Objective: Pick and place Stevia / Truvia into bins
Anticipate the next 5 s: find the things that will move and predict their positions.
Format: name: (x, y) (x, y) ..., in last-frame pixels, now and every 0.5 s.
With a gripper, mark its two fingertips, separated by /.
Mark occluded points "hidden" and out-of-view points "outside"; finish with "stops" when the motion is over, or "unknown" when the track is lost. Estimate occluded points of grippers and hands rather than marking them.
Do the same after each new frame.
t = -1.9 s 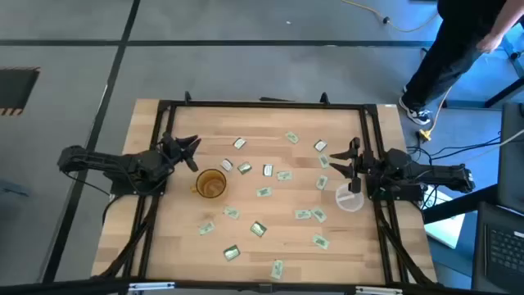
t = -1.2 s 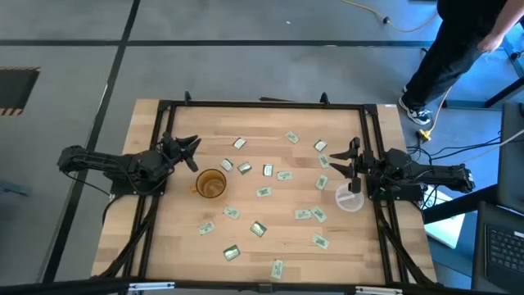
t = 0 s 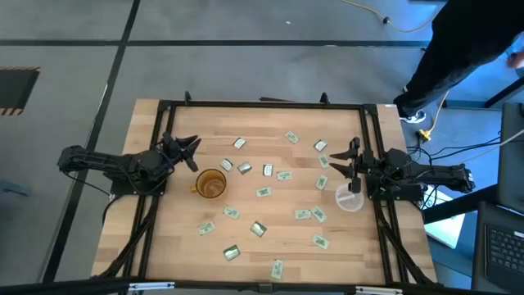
robot's right gripper: (329, 164)/(330, 156) (330, 159)/(331, 152) (325, 138)/(330, 133) (324, 141)/(330, 138) (323, 142)/(329, 140) (322, 147)/(327, 145) (326, 146)/(326, 146) (336, 150)/(336, 150) (353, 183)/(353, 183) (352, 199)/(353, 199) (351, 200)/(355, 198)

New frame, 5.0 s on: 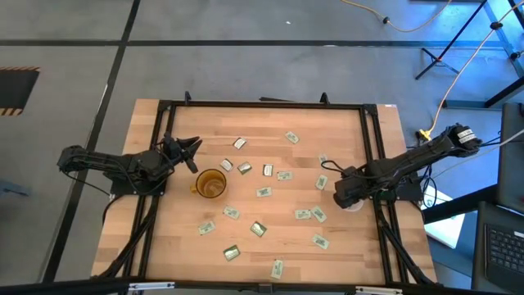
robot's right gripper: (351, 200)/(355, 198) (337, 178)/(343, 175) (326, 168)/(331, 164) (325, 167)/(329, 163) (326, 169)/(329, 167) (326, 169)/(328, 167) (327, 168)/(327, 168) (325, 167)/(325, 167) (339, 187)/(339, 187) (350, 207)/(350, 207) (351, 205)/(353, 203)

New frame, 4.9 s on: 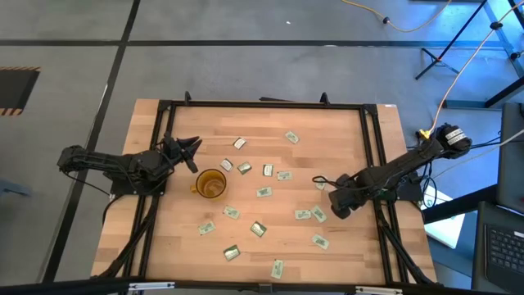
robot's right gripper: (352, 205)/(352, 204) (342, 197)/(345, 193) (319, 185)/(321, 182) (318, 191)/(319, 188) (318, 191)/(320, 188) (316, 187)/(317, 184) stops

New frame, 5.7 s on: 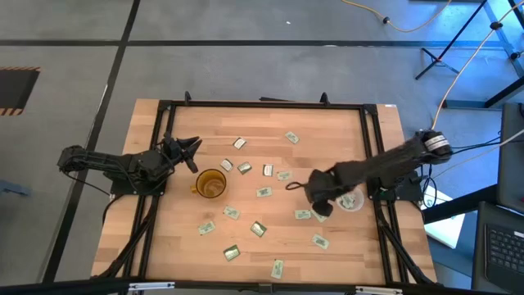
robot's right gripper: (328, 194)/(328, 194) (348, 201)/(348, 201) (351, 200)/(351, 199) (347, 204)/(349, 200) (321, 218)/(324, 213) (323, 219)/(324, 217) (322, 220)/(324, 217) (323, 218)/(323, 217) (321, 213)/(321, 213) (343, 204)/(343, 204) (345, 204)/(346, 204)

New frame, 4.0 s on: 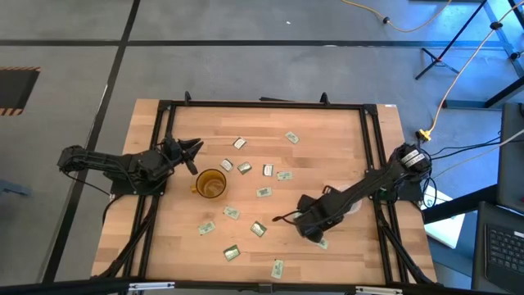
robot's right gripper: (321, 213)/(321, 213) (343, 204)/(343, 204) (345, 204)/(346, 204) (343, 207)/(346, 204) (317, 233)/(318, 229) (316, 245)/(318, 241) (319, 248)/(321, 244) (322, 246)/(324, 242) (326, 245)/(326, 245) (328, 237)/(328, 236) (349, 209)/(349, 208)

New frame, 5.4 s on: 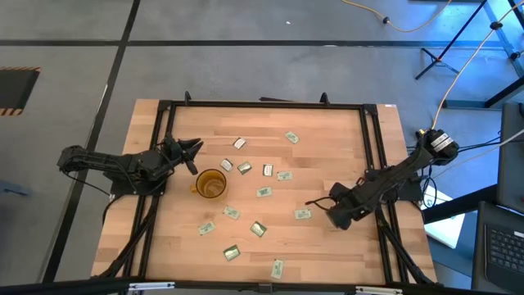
robot's right gripper: (350, 204)/(350, 203) (347, 207)/(349, 203) (311, 212)/(312, 207) (309, 218)/(310, 213) (310, 219)/(311, 214) (311, 217)/(311, 217) (335, 207)/(335, 207) (352, 207)/(352, 207) (351, 208)/(352, 206) (353, 206)/(357, 203) (316, 196)/(319, 191)

